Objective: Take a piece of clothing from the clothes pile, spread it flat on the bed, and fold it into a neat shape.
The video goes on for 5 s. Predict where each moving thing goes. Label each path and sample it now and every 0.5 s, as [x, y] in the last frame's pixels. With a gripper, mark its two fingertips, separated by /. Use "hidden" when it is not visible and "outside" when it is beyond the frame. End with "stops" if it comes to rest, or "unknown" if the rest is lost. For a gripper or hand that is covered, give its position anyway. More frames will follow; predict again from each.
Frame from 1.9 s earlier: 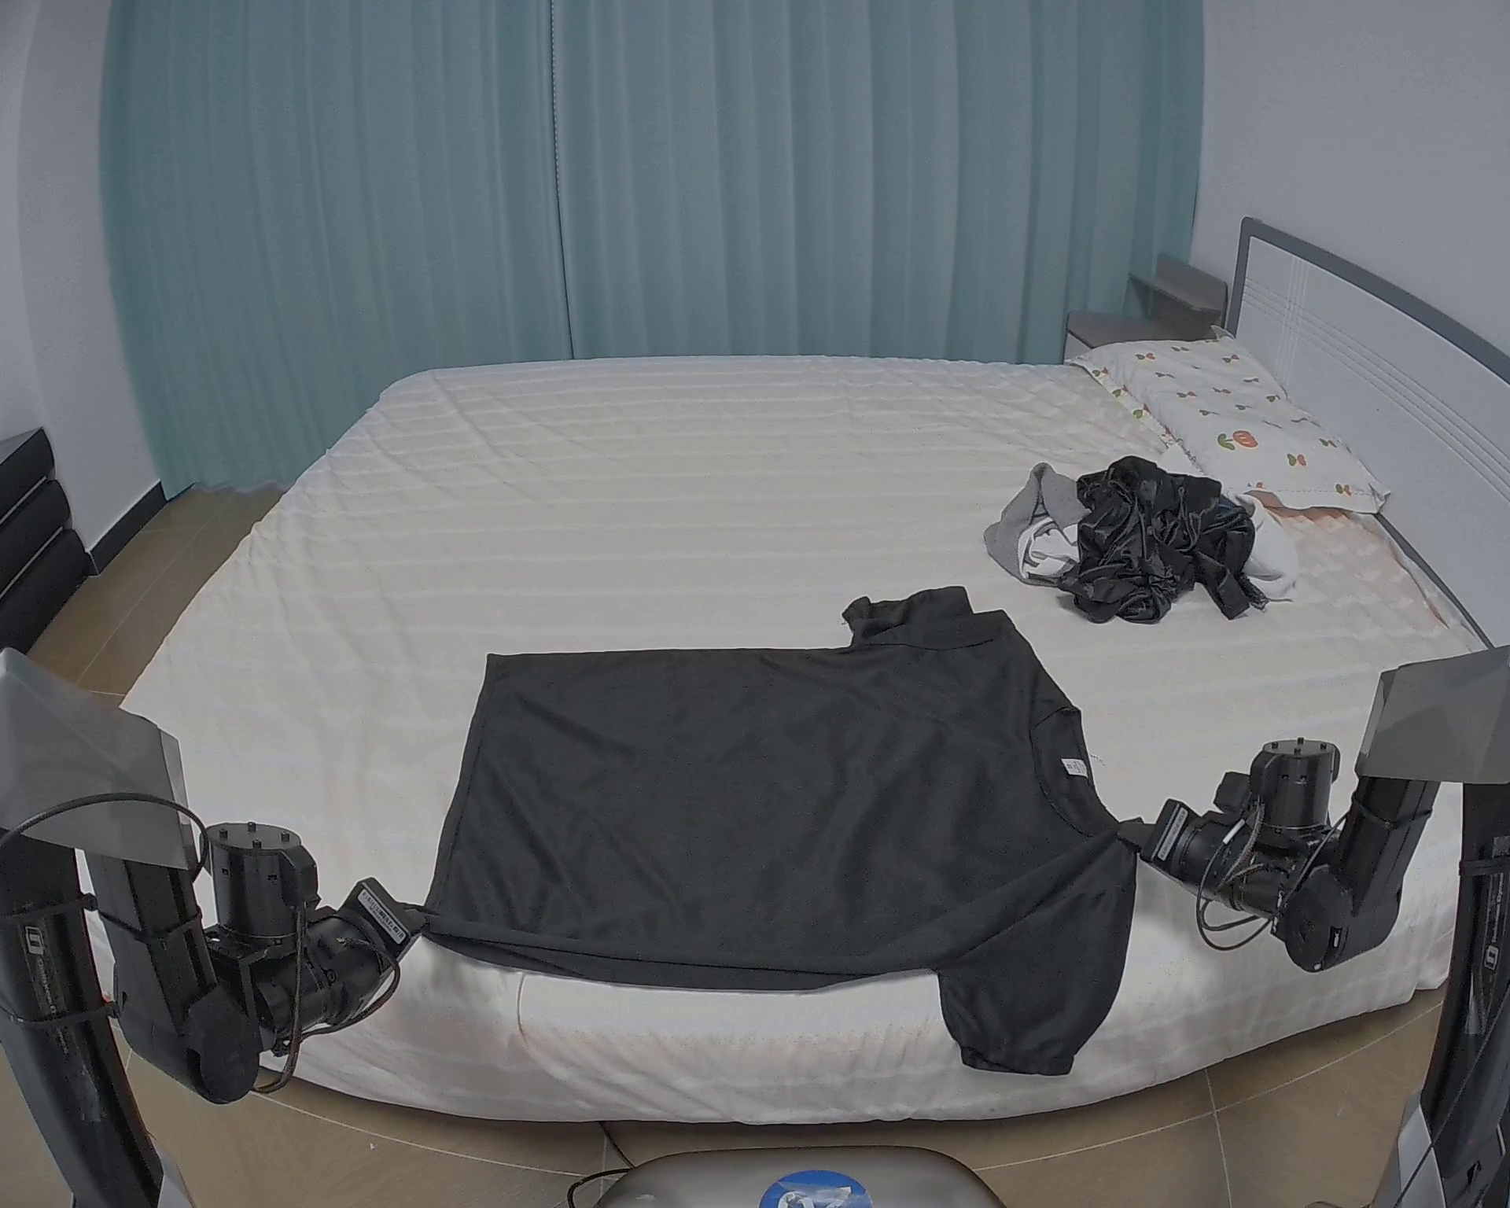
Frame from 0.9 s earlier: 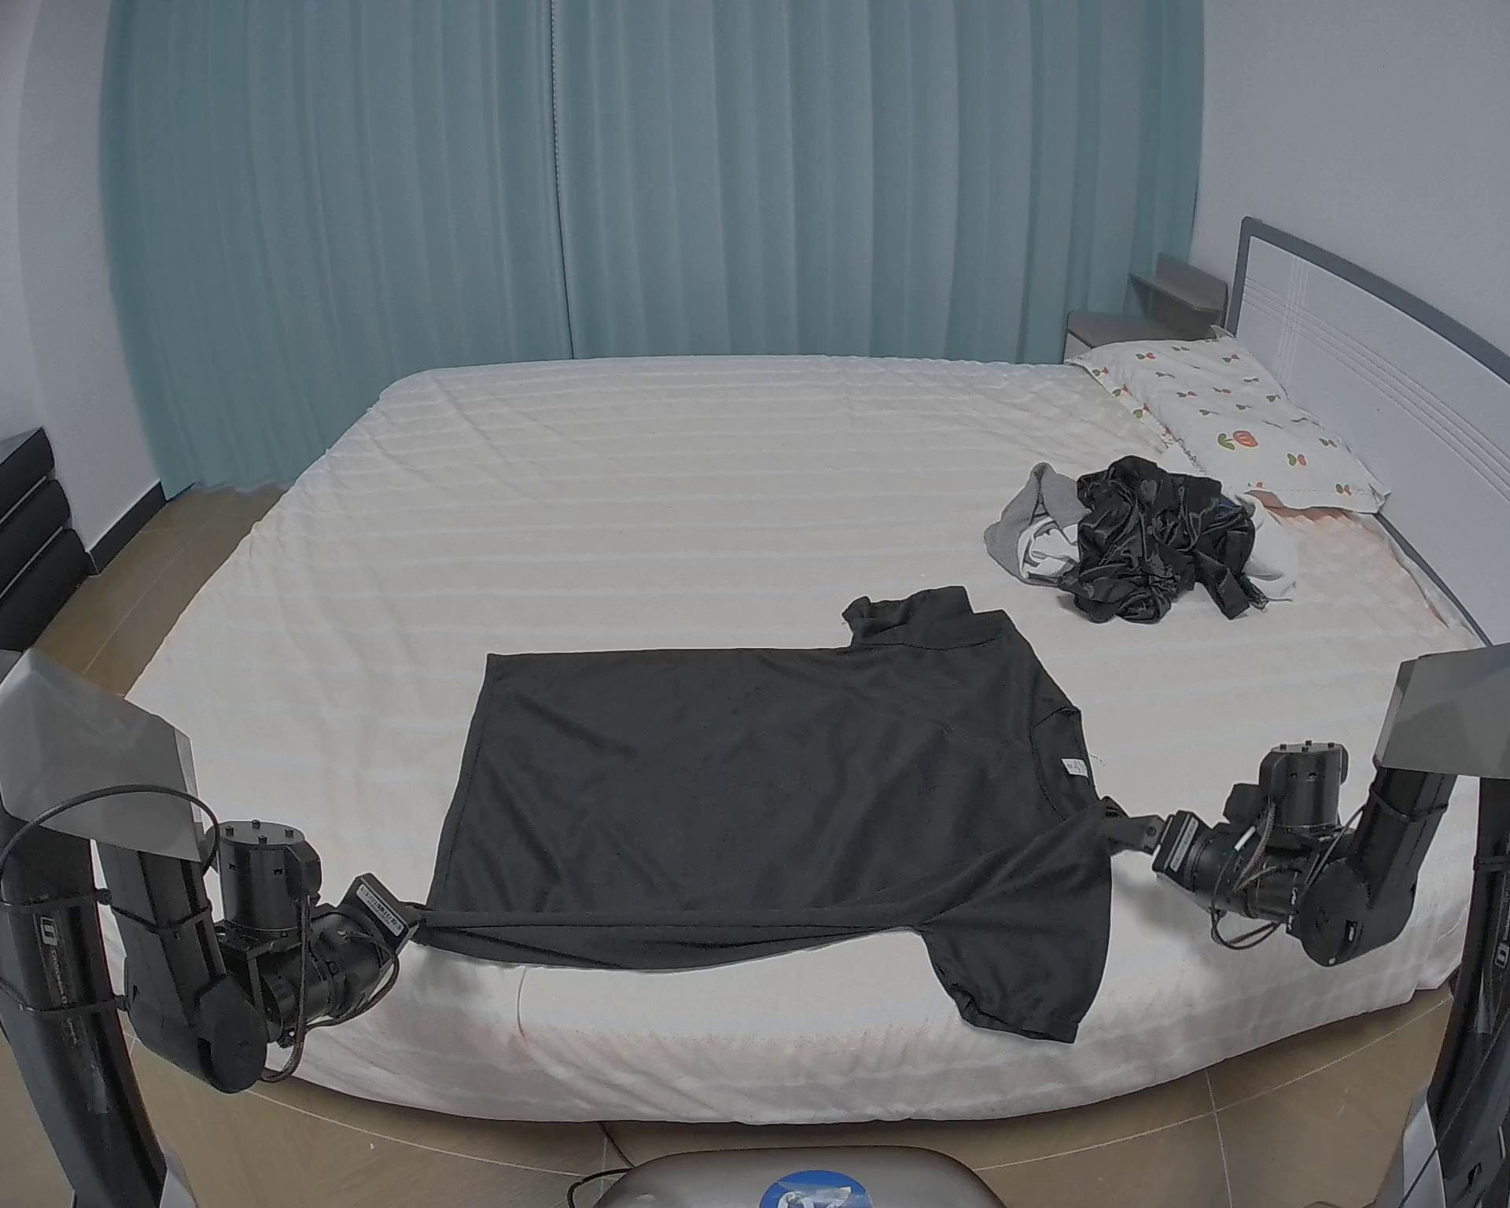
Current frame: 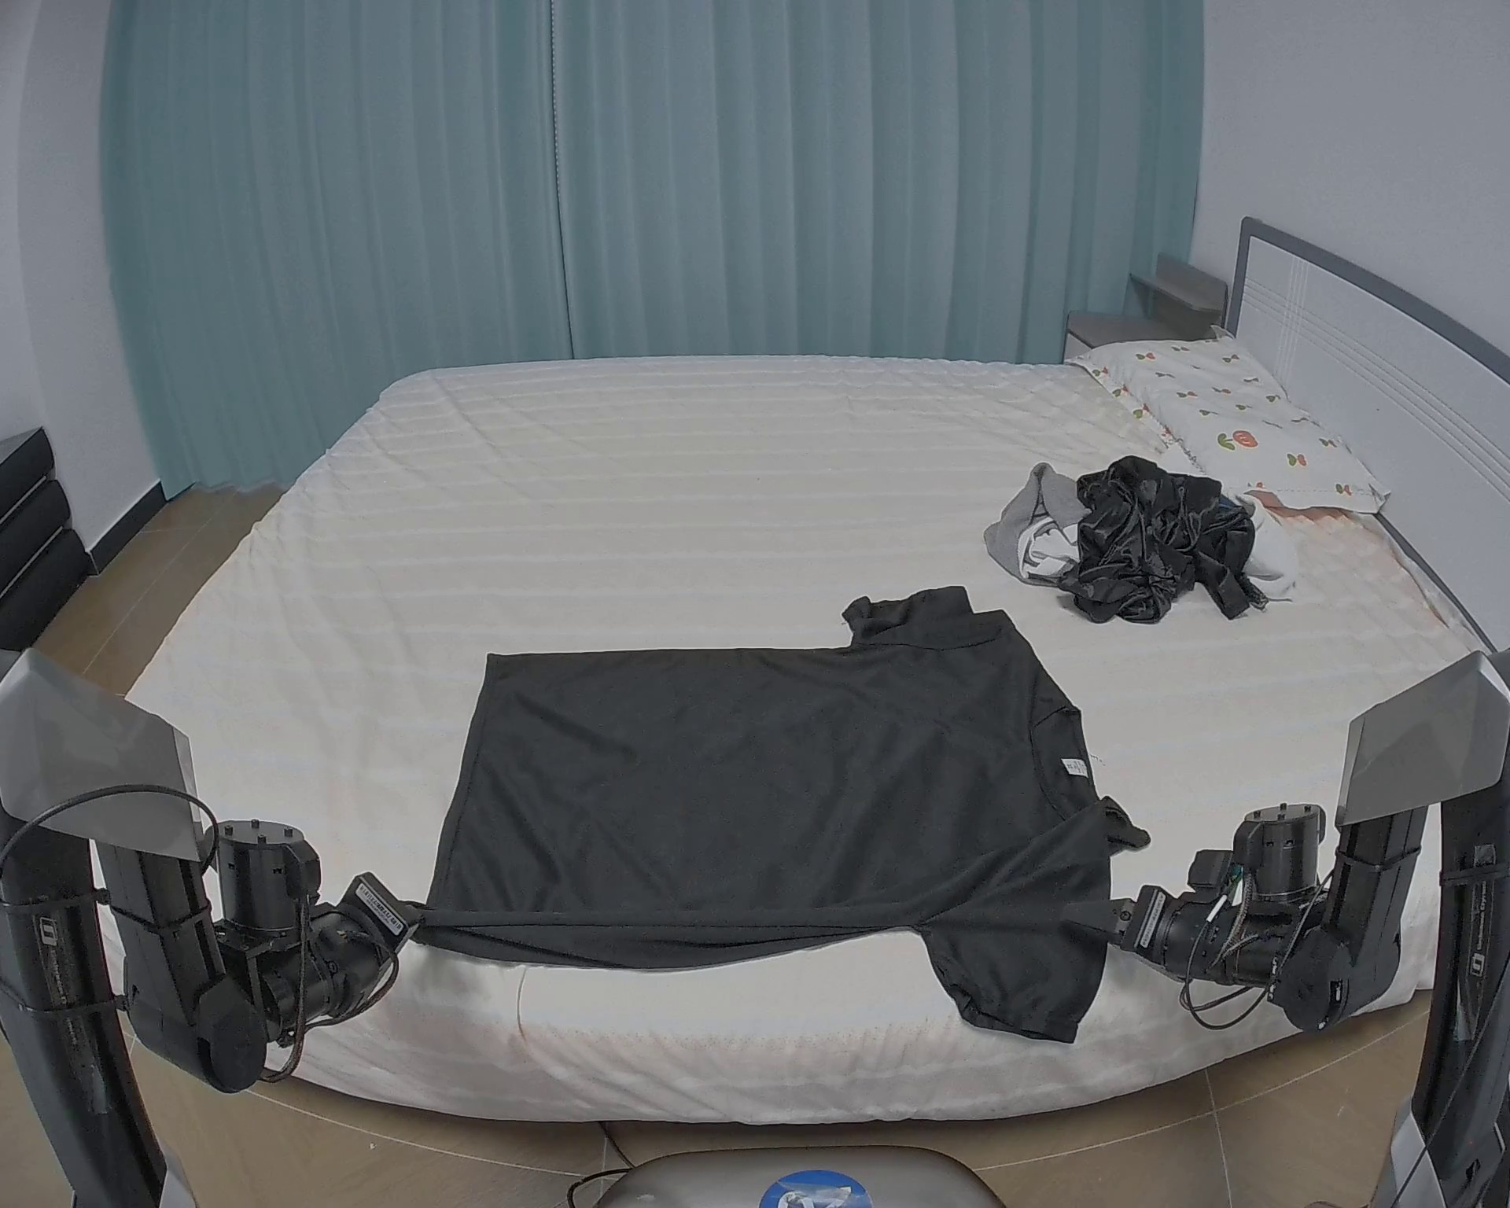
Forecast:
black t-shirt: [797, 807] [797, 807] [807, 816] [805, 827] [803, 838] [797, 855] [791, 881] [798, 878] [804, 856] [809, 833] [807, 827]
robot's left gripper: [413, 916]/[416, 912] [413, 916]/[415, 912] [403, 920]/[407, 916] [387, 948]/[391, 946] [389, 986]/[394, 985] [395, 1035]/[401, 1034] [396, 1091]/[402, 1091] [401, 1057]/[407, 1057] [399, 969]/[404, 967] [384, 951]/[388, 949] [398, 906]/[402, 903]
robot's right gripper: [1076, 905]/[1106, 923] [1108, 919]/[1111, 921] [1158, 949]/[1162, 950] [1164, 973]/[1168, 973] [1180, 985]/[1183, 985] [1190, 1002]/[1193, 1002] [1205, 1014]/[1208, 1013] [1214, 1001]/[1218, 1000] [1209, 901]/[1213, 901] [1210, 876]/[1214, 877] [1198, 842]/[1201, 842]

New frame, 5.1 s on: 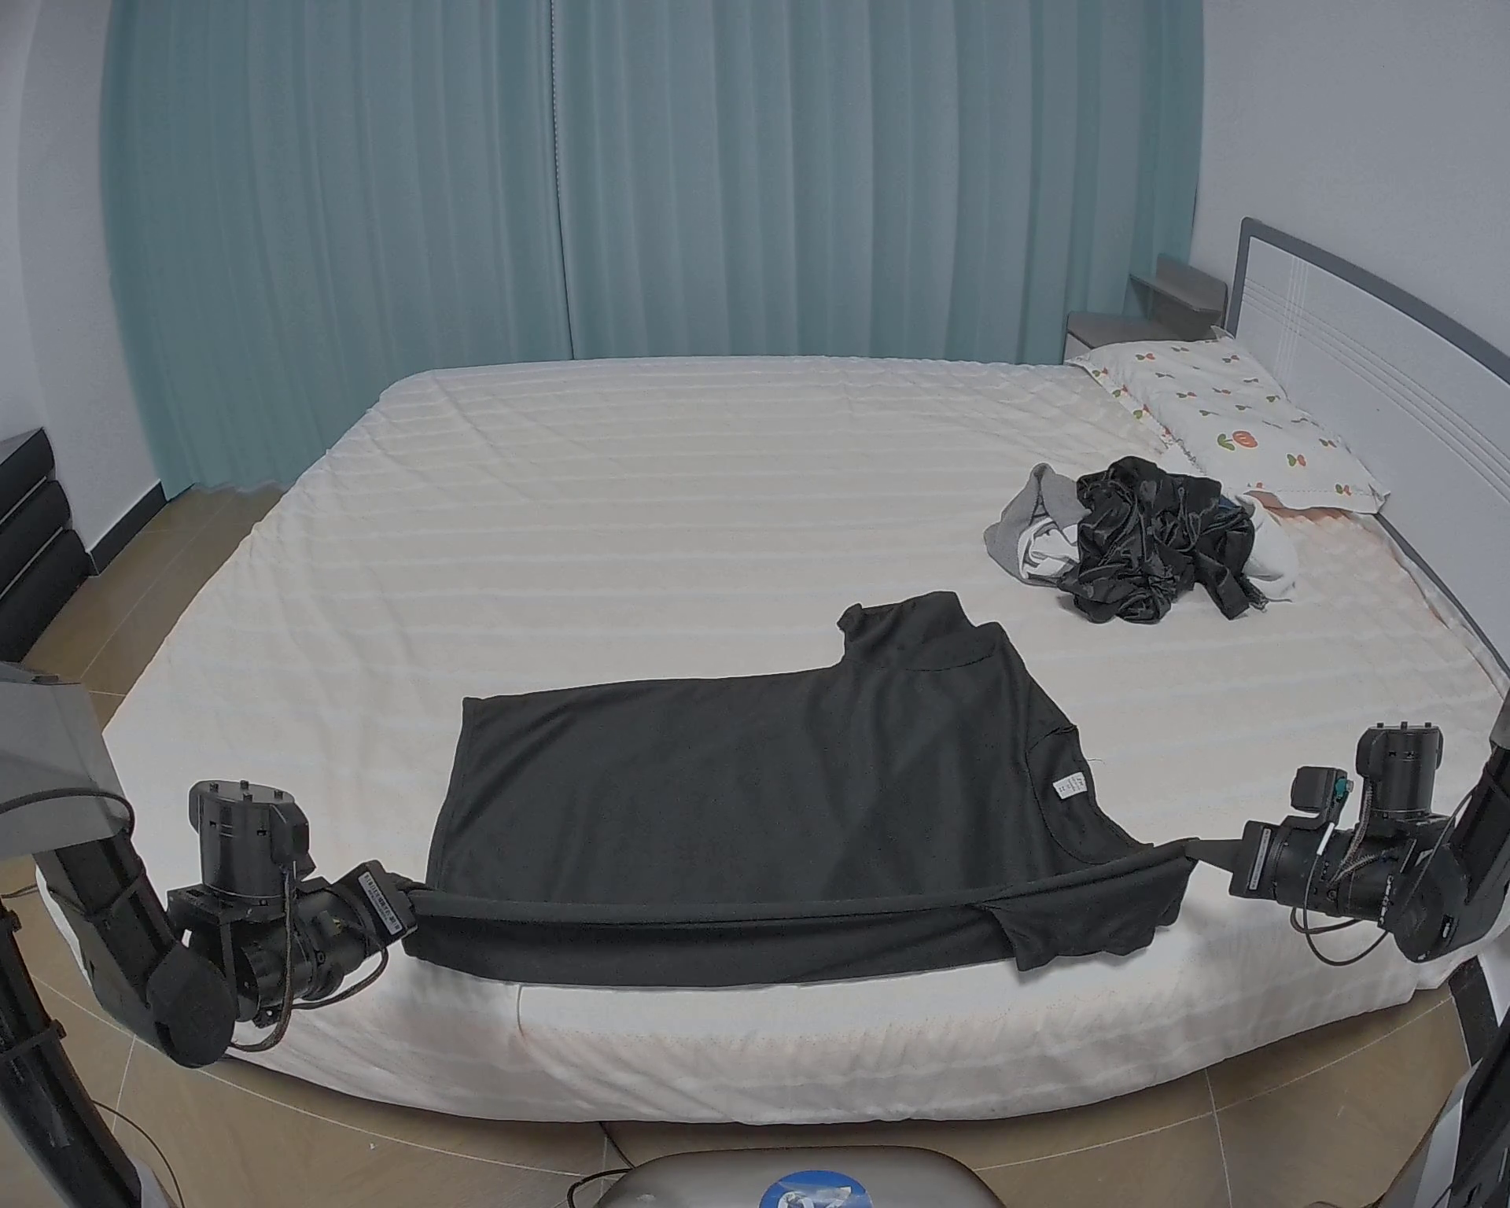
robot's left gripper: [400, 898]/[405, 895] [416, 873]/[420, 869] [433, 857]/[437, 853] [447, 852]/[450, 848] [451, 859]/[454, 855] [453, 862]/[456, 858] [455, 864]/[458, 860] [427, 895]/[487, 827] [395, 880]/[452, 806] [425, 850]/[476, 767] [485, 859]/[542, 782]
robot's right gripper: [1194, 837]/[1197, 838] [1167, 807]/[1170, 807] [1153, 799]/[1156, 800] [1130, 796]/[1133, 797] [1123, 800]/[1126, 801] [1112, 809]/[1115, 810] [1103, 819]/[1106, 820] [1074, 802]/[1136, 826] [1106, 772]/[1165, 806] [1135, 759]/[1182, 823] [1135, 755]/[1177, 823]

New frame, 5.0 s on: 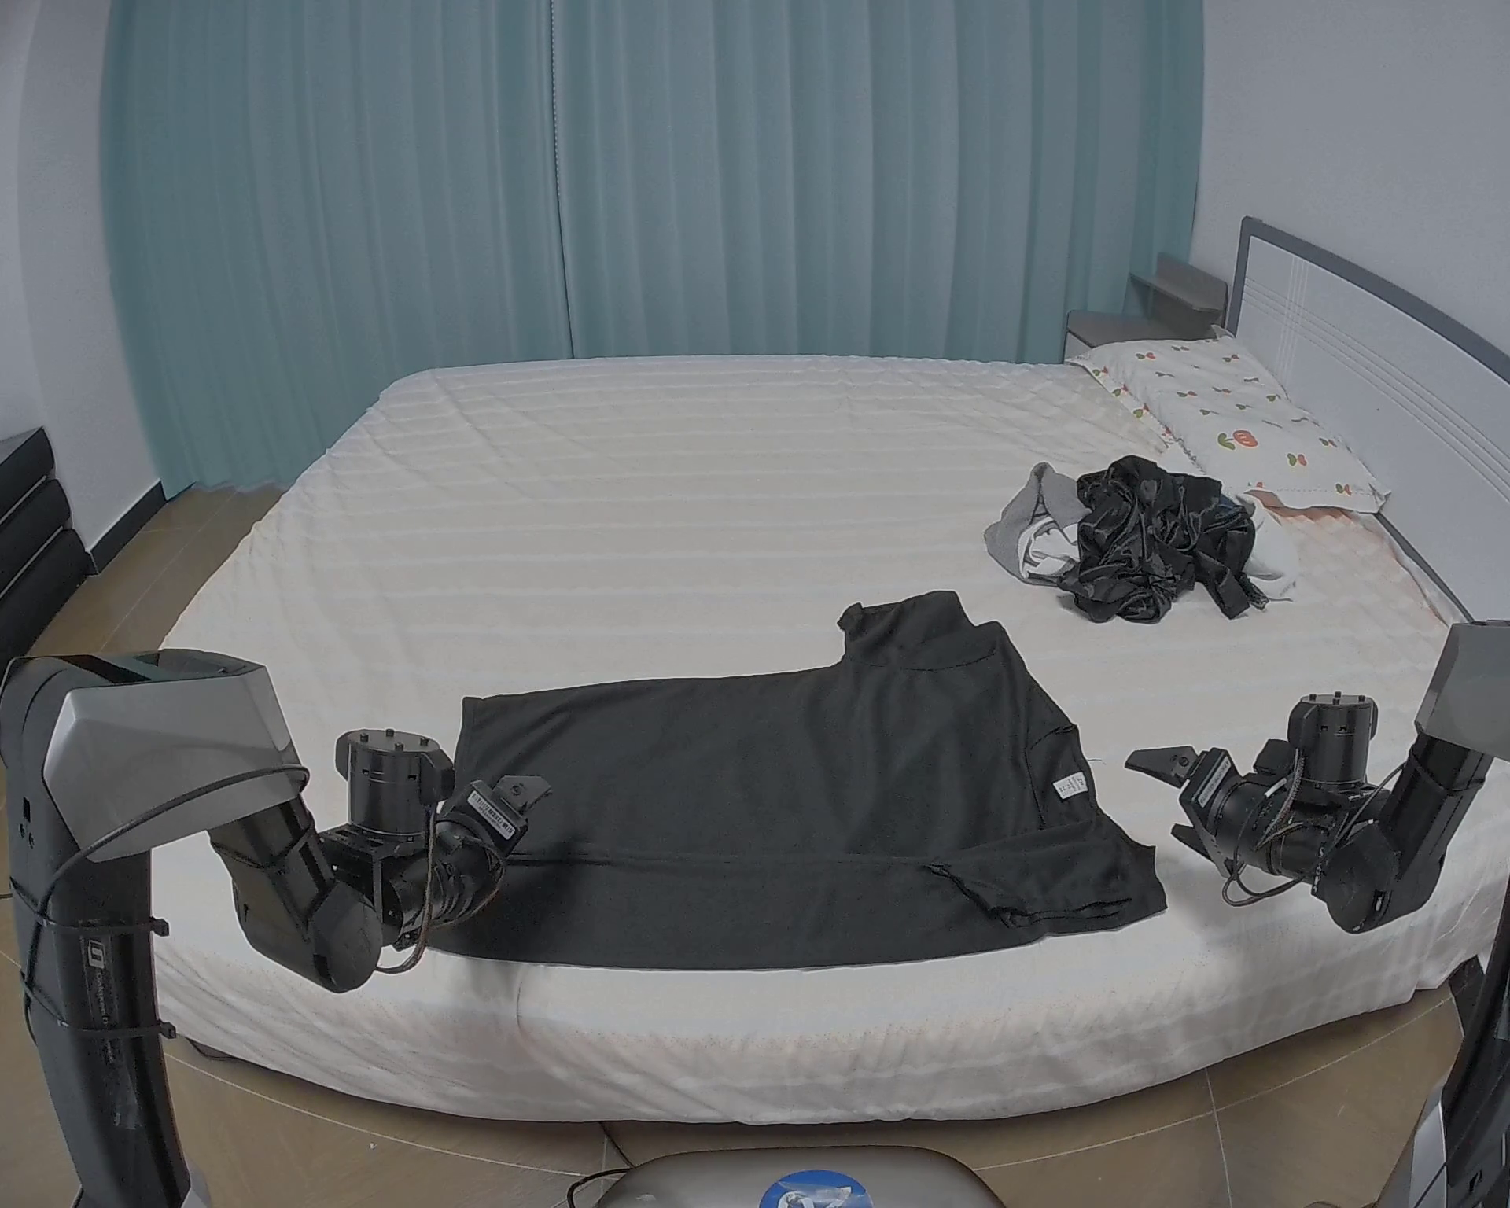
robot's left gripper: [485, 859]/[542, 782] [468, 843]/[518, 762] [442, 820]/[483, 735] [411, 850]/[451, 765] [402, 921]/[468, 865] [422, 918]/[457, 889] [419, 932]/[423, 929] [388, 947]/[447, 903] [376, 912]/[430, 841] [379, 899]/[425, 821] [379, 900]/[425, 822]
robot's right gripper: [1135, 755]/[1177, 823] [1124, 769]/[1168, 834] [1124, 780]/[1167, 845] [1132, 781]/[1176, 844] [1134, 795]/[1180, 856] [1133, 799]/[1179, 860] [1133, 799]/[1179, 860] [1126, 802]/[1173, 863] [1059, 847]/[1114, 913] [1013, 853]/[1071, 921] [1046, 848]/[1104, 916]

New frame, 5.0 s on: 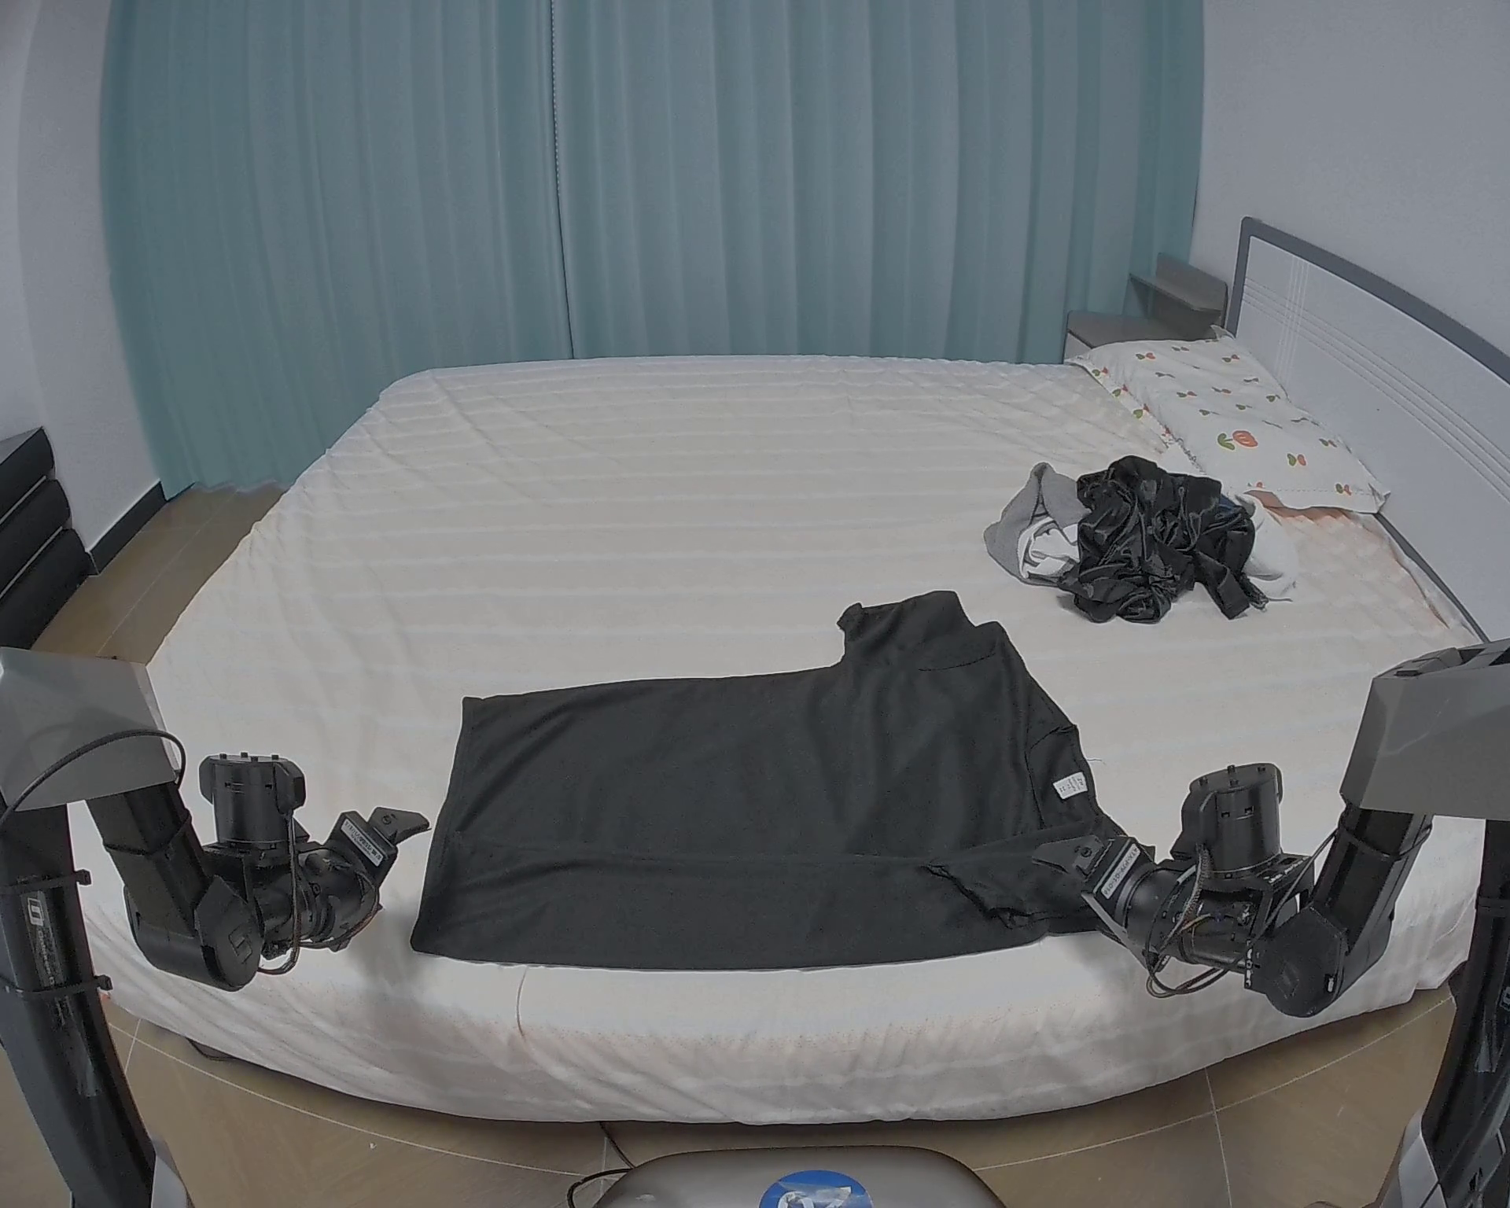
robot's right gripper: [1046, 848]/[1104, 916] [1056, 843]/[1113, 911] [1055, 844]/[1110, 910] [1083, 873]/[1086, 876] [1087, 828]/[1090, 831] [1099, 831]/[1102, 835] [1088, 794]/[1090, 798] [1088, 813]/[1091, 818] [1084, 858]/[1124, 894] [1080, 810]/[1145, 866] [1080, 812]/[1122, 852]

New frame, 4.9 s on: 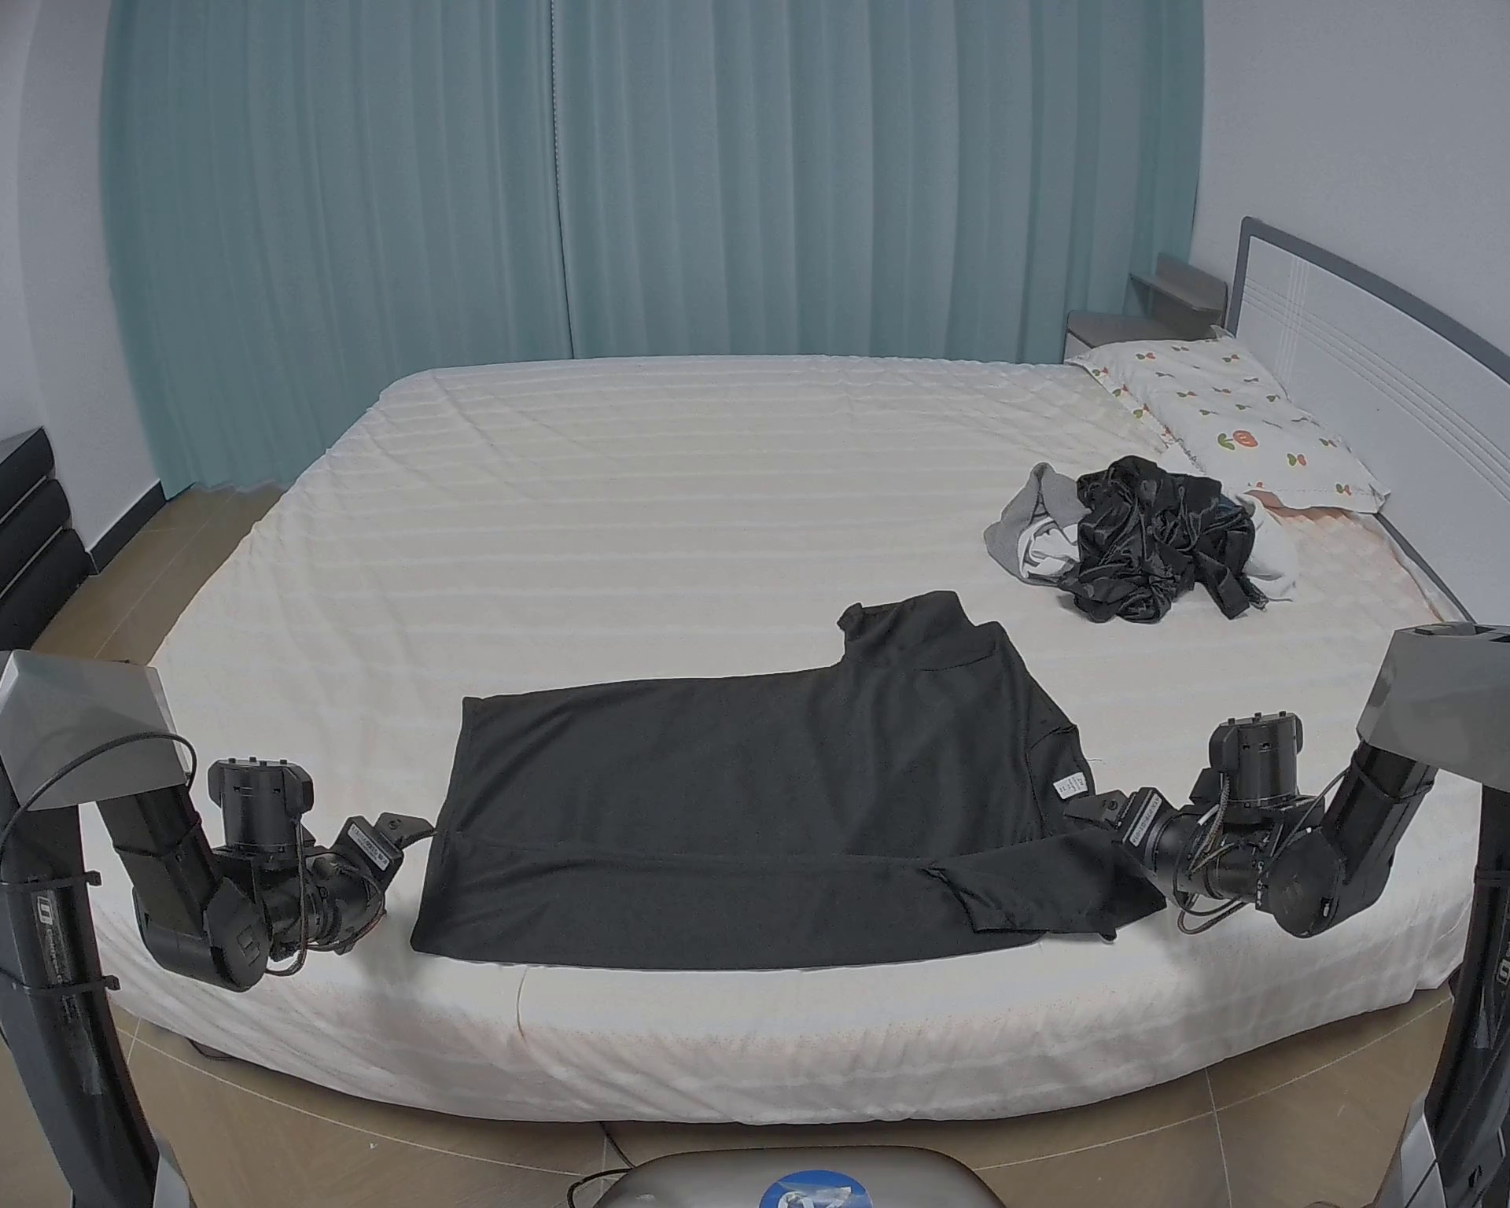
black t-shirt: [802, 819] [802, 819] [802, 819] [802, 819] [802, 819] [802, 819] [802, 826] [802, 860] [811, 879] [820, 898] [823, 906]
robot's left gripper: [383, 904]/[430, 827] [383, 905]/[430, 828] [383, 905]/[430, 829] [383, 905]/[430, 829] [383, 905]/[430, 829] [383, 905]/[429, 828] [376, 890]/[420, 810] [378, 890]/[423, 810] [380, 890]/[425, 811] [379, 883]/[425, 803] [397, 841]/[443, 762]
robot's right gripper: [1074, 805]/[1130, 860] [1101, 833]/[1104, 836] [1089, 807]/[1128, 851] [1082, 806]/[1117, 849] [1106, 818]/[1108, 821] [1090, 787]/[1126, 834] [1128, 740]/[1166, 811] [1128, 738]/[1167, 810] [1124, 749]/[1163, 820] [1121, 751]/[1161, 822] [1112, 760]/[1153, 830]

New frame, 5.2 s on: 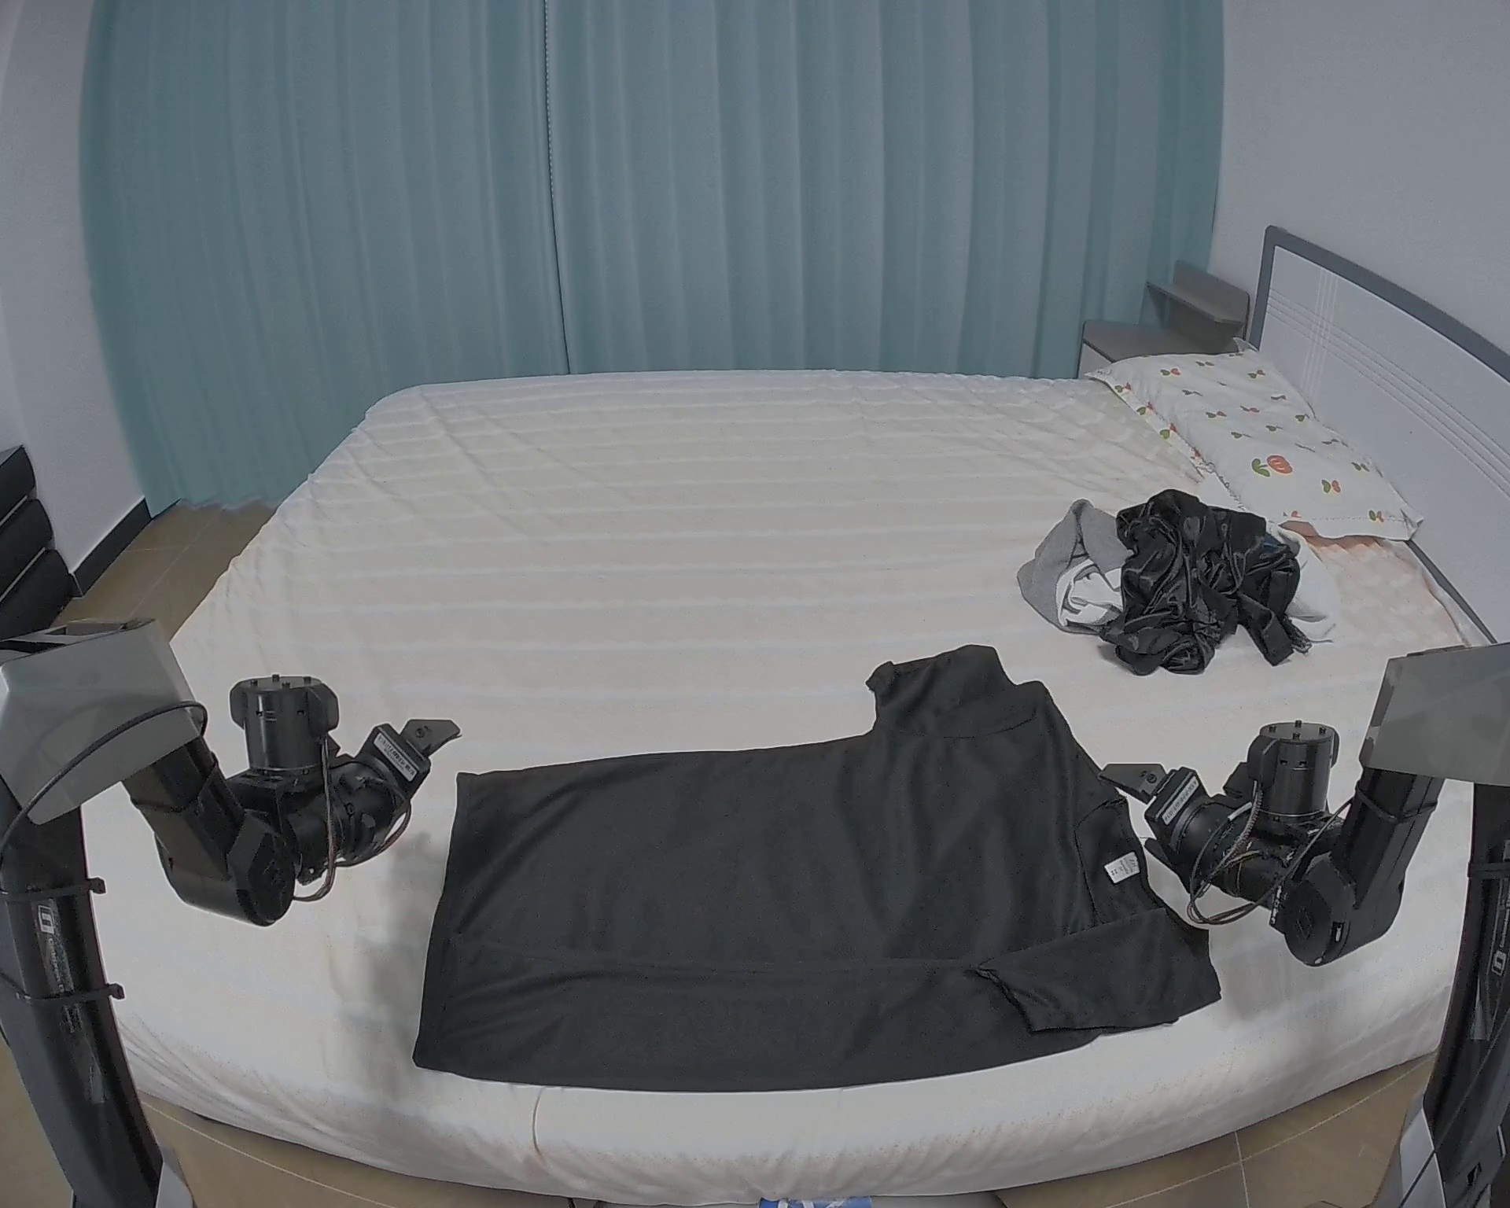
robot's left gripper: [408, 794]/[461, 721] [438, 746]/[507, 699] [455, 786]/[526, 743] [468, 779]/[511, 752] [464, 749]/[468, 747] [452, 747]/[456, 744] [453, 752]/[456, 749] [452, 756]/[456, 753] [451, 754]/[455, 751] [447, 748]/[451, 744] [431, 723]/[434, 720]
robot's right gripper: [1108, 767]/[1150, 836] [1091, 791]/[1135, 857] [1089, 791]/[1134, 857] [1091, 785]/[1136, 850] [1101, 754]/[1145, 821] [1081, 700]/[1138, 754] [1030, 650]/[1096, 685] [1003, 656]/[1069, 688] [1039, 680]/[1043, 682] [1061, 669]/[1064, 671] [1075, 646]/[1079, 648]

